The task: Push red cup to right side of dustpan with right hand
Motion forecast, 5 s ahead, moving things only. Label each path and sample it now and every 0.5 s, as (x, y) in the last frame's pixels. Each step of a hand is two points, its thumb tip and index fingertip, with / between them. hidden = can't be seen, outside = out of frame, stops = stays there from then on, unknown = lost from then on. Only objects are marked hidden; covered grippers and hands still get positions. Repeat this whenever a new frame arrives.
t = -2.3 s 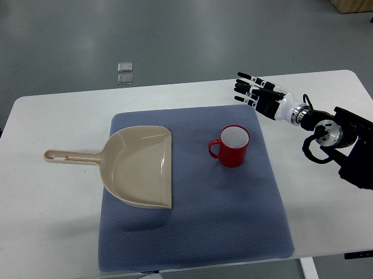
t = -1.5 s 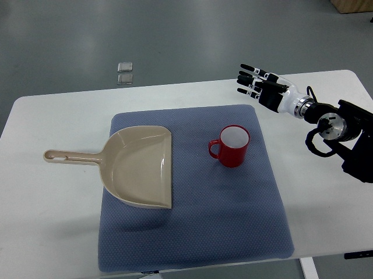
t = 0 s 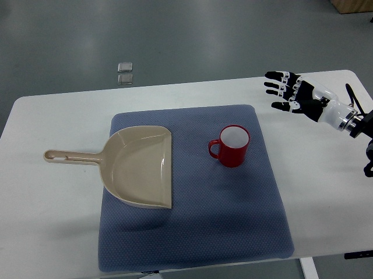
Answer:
red cup: (233, 146) (233, 146) (233, 146) (231, 147) (228, 150) (224, 152) (218, 156) (209, 161) (201, 167) (199, 168) (198, 169)
black and white robot hand: (272, 105)/(265, 75) (262, 129)/(253, 99) (250, 147)/(241, 117) (240, 155)/(229, 124) (231, 158)/(221, 127) (221, 161)/(212, 129) (212, 164)/(204, 131) (204, 168)/(195, 134) (195, 171)/(185, 138) (193, 171)/(183, 137) (190, 171)/(180, 137)

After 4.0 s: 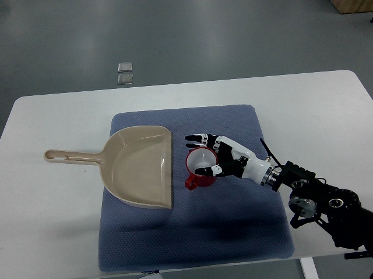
red cup: (201, 167) (199, 168) (198, 169) (196, 170) (192, 171) (188, 173) (186, 174) (191, 170) (187, 173) (190, 170) (194, 166)
black and white robot hand: (195, 171)/(185, 138) (193, 171)/(183, 137) (190, 171)/(180, 137) (187, 171)/(177, 137) (182, 173)/(172, 137) (176, 172)/(166, 136) (174, 174)/(164, 137) (174, 170)/(164, 133) (169, 172)/(158, 135) (169, 166)/(159, 130) (171, 156)/(161, 119)

